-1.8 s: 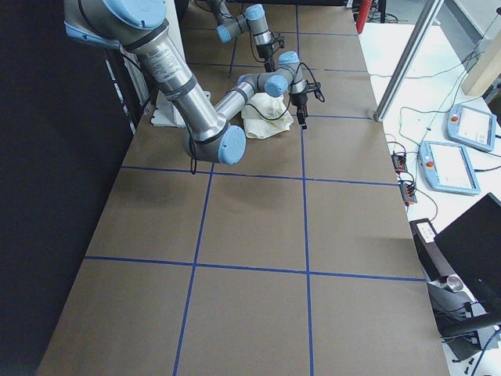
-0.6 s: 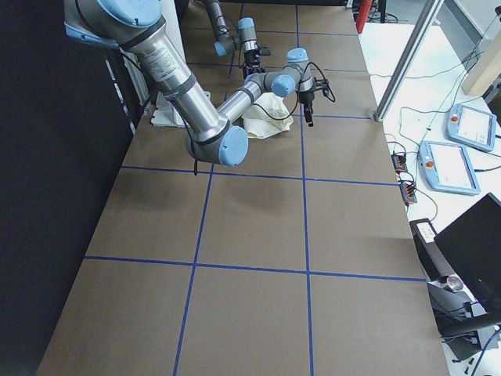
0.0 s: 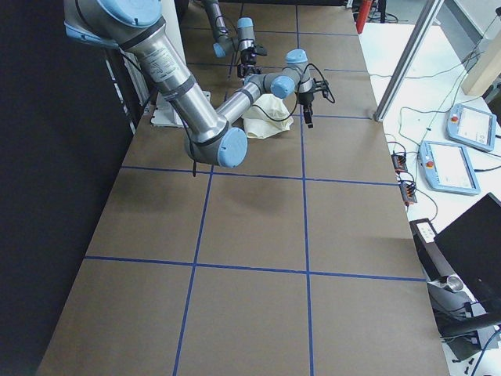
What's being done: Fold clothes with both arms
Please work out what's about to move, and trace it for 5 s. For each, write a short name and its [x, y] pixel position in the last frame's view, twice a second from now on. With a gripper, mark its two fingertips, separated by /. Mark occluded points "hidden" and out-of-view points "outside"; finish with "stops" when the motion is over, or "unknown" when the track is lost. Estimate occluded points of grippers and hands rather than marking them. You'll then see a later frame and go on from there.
robot's left gripper: [258, 89]/[245, 88] [259, 90]/[246, 89] [262, 91]/[249, 91] [255, 95]/[243, 95] [250, 95]/[237, 93] [243, 95]/[230, 90] [239, 93]/[228, 87] [242, 81]/[232, 75] [249, 82]/[244, 76] [255, 94]/[254, 89] [250, 100]/[250, 97]
robot's right gripper: [311, 115]/[311, 127] [310, 117]/[310, 129] [309, 116]/[309, 129] [309, 117]/[310, 129] [310, 117]/[310, 129] [310, 117]/[310, 129] [310, 117]/[310, 129] [310, 116]/[310, 128] [312, 115]/[314, 128] [314, 121]/[318, 135] [314, 122]/[318, 137]

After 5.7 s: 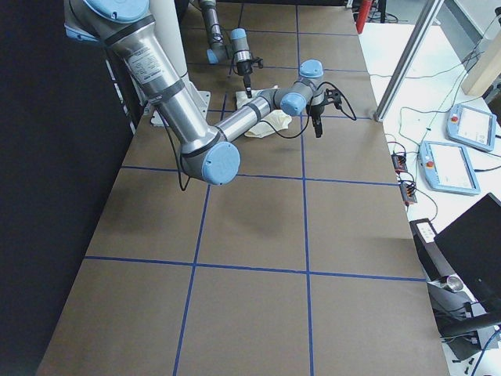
robot's left gripper: [250, 99]/[250, 97] [257, 93]/[256, 90] [265, 92]/[264, 90] [269, 95]/[268, 94] [276, 91]/[275, 91] [284, 87]/[283, 88] [295, 70]/[294, 74] [300, 41]/[295, 48] outside/[299, 7] outside outside
robot's right gripper: [315, 122]/[318, 137] [315, 122]/[319, 137] [315, 122]/[318, 137] [315, 123]/[318, 138] [314, 123]/[318, 138] [314, 123]/[317, 138] [316, 129]/[320, 143] [327, 147]/[334, 162] [332, 193]/[346, 214] [305, 237]/[313, 264] [281, 253]/[286, 282]

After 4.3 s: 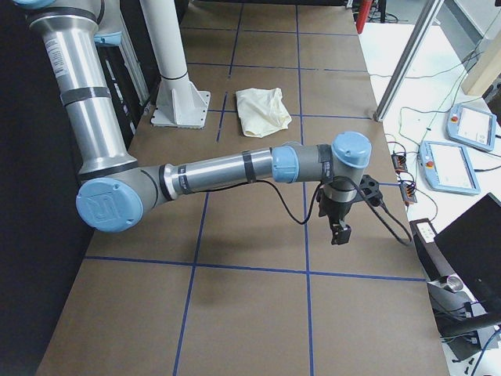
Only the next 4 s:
robot's right gripper: [322, 217]/[334, 242] [288, 249]/[294, 278] [279, 250]/[285, 278] [273, 250]/[277, 279] [270, 252]/[273, 281] [269, 253]/[273, 282] [269, 254]/[273, 282] [270, 252]/[274, 281] [272, 251]/[277, 279]

